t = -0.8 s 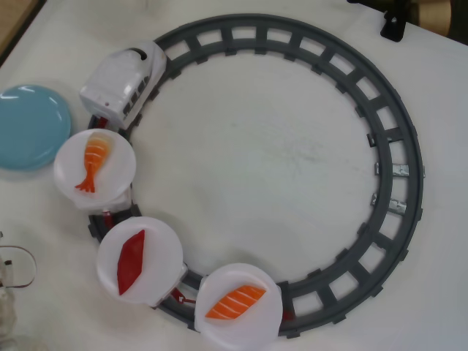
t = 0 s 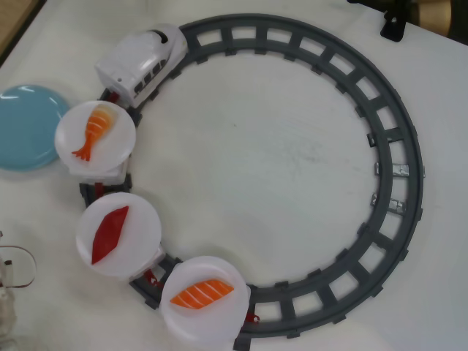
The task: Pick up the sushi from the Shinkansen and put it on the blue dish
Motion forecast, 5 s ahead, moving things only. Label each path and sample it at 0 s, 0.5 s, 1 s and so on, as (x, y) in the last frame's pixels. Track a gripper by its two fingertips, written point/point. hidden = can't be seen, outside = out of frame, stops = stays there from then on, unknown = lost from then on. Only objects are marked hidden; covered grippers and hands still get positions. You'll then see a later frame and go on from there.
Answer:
orange striped salmon sushi: (202, 294) (183, 285) (164, 274) (148, 261) (134, 246) (123, 230) (111, 213) (103, 196) (100, 178) (92, 175) (58, 149)
red tuna sushi: (109, 234) (100, 215) (92, 195) (87, 175) (86, 155) (89, 136) (91, 116) (96, 98) (103, 80) (113, 64) (124, 51)
orange shrimp sushi: (96, 131) (99, 114) (104, 96) (112, 79) (122, 65) (134, 52) (146, 39) (159, 29) (175, 19) (191, 13) (207, 8)
white toy Shinkansen locomotive: (142, 64) (156, 54) (170, 45) (185, 37) (201, 31) (218, 27) (235, 24) (252, 22) (269, 23) (285, 26) (300, 29)
white train car with plate: (96, 142) (99, 124) (105, 107) (113, 91) (124, 78) (135, 65) (147, 53) (160, 41) (175, 32) (191, 24) (205, 19)
white train car with plate: (120, 236) (111, 219) (103, 201) (98, 183) (96, 164) (98, 146) (99, 128) (103, 112) (110, 96) (120, 82) (131, 69)
white train car with plate: (205, 300) (186, 292) (167, 282) (151, 270) (137, 255) (125, 239) (113, 224) (104, 206) (98, 187) (94, 169) (94, 152)
white robot gripper: (1, 233)/(10, 263) (16, 202)/(23, 233) (45, 196)/(44, 232) (83, 222)/(69, 263) (91, 222)/(77, 261) (91, 203)/(79, 241) (91, 184)/(82, 221) (96, 159)/(84, 198) (101, 139)/(87, 177) (90, 160)/(85, 178) (53, 142)/(50, 155)

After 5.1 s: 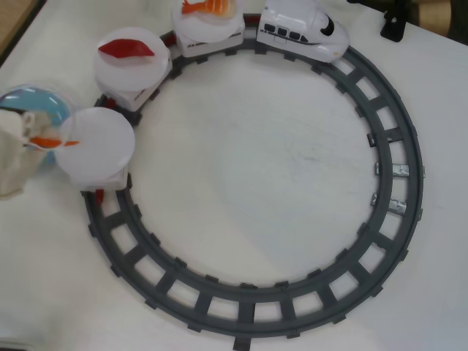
orange striped salmon sushi: (50, 143) (0, 131) (2, 116) (7, 119) (20, 121) (29, 121) stops
red tuna sushi: (126, 48) (139, 36) (154, 25) (169, 17) (186, 9) (204, 4) (222, 1) (241, 0) (261, 1) (278, 3) (294, 6)
orange shrimp sushi: (210, 7) (227, 4) (245, 2) (263, 3) (281, 5) (297, 9) (314, 14) (330, 21) (345, 29) (359, 39) (373, 50)
white toy Shinkansen locomotive: (303, 30) (317, 35) (332, 42) (345, 51) (359, 61) (370, 72) (380, 85) (388, 100) (396, 116) (402, 132) (407, 148)
white train car with plate: (208, 18) (225, 14) (242, 12) (258, 13) (275, 15) (291, 18) (306, 24) (322, 31) (339, 39) (352, 49) (365, 60)
white train car with plate: (133, 67) (145, 55) (159, 43) (173, 34) (188, 25) (204, 19) (220, 15) (236, 13) (253, 13) (270, 14) (286, 17)
white train car with plate: (94, 148) (97, 131) (102, 114) (109, 99) (118, 84) (129, 71) (141, 58) (154, 47) (168, 37) (183, 28) (198, 21)
white robot gripper: (44, 136)/(41, 149) outside outside outside (21, 113)/(18, 129) (23, 101)/(23, 134) outside outside outside outside outside

